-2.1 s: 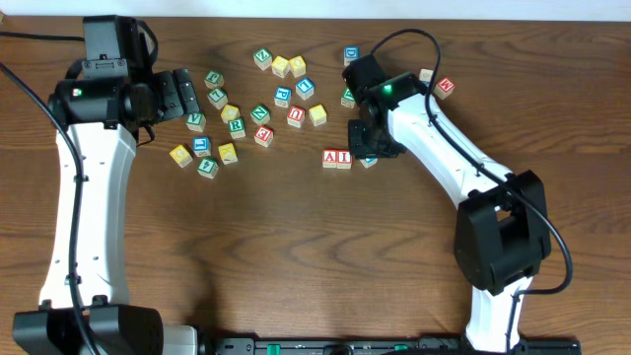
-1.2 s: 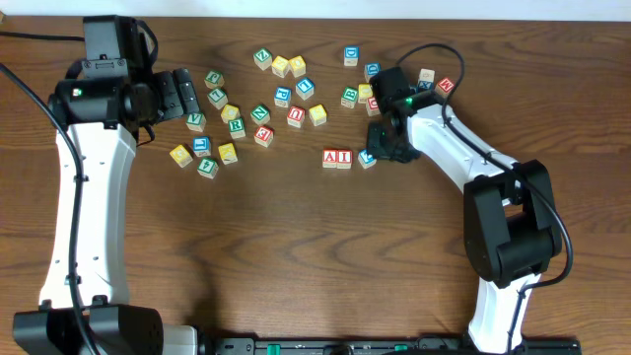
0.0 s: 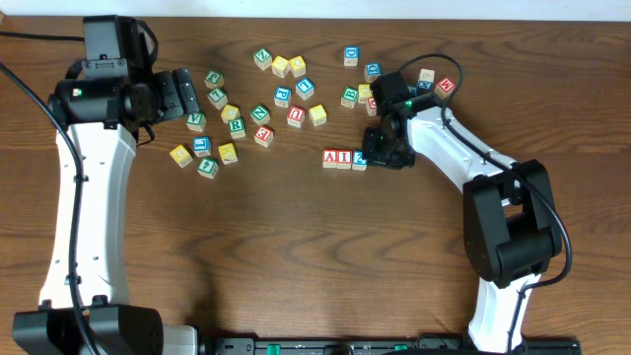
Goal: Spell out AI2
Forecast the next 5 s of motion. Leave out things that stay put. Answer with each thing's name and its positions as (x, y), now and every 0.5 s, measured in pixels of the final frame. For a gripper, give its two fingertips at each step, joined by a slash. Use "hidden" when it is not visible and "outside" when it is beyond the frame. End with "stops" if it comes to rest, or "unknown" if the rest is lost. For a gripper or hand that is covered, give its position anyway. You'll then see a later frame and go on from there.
right gripper: (371, 153)/(371, 160) (361, 152)/(361, 159) (364, 146)/(364, 153) (344, 121)/(343, 128) (298, 147)/(299, 154) (300, 152)/(301, 159) (303, 155)/(304, 162) (307, 155)/(308, 161) (311, 153)/(312, 160) (315, 151)/(316, 158) (325, 134)/(324, 142)

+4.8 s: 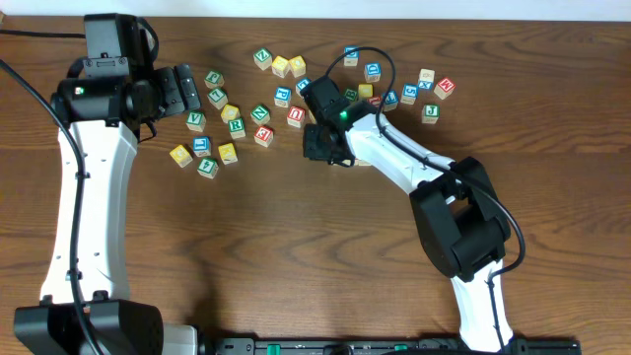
left gripper: (195, 105)/(188, 72) (196, 105)/(189, 73) (196, 106)/(189, 74) (196, 106)/(189, 74) (196, 106)/(189, 74) (196, 106)/(189, 74) (196, 106)/(189, 74) (196, 106)/(189, 74) (196, 106)/(189, 74) (193, 117)/(186, 85) (198, 171)/(184, 135)
right gripper: (319, 148)/(319, 155) (333, 113)/(332, 122) (377, 114)/(376, 124) (404, 143)/(405, 159) (443, 146)/(447, 179) (453, 162)/(475, 185) (450, 188)/(495, 191) (449, 204)/(507, 195) stops

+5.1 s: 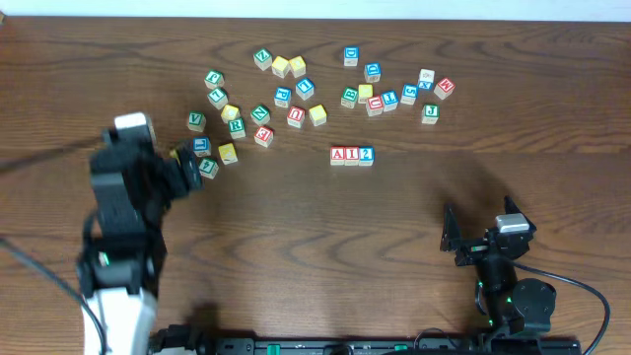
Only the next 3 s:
left gripper: (199, 183)/(183, 147) (194, 192)/(134, 201) (188, 197)/(128, 211) stops

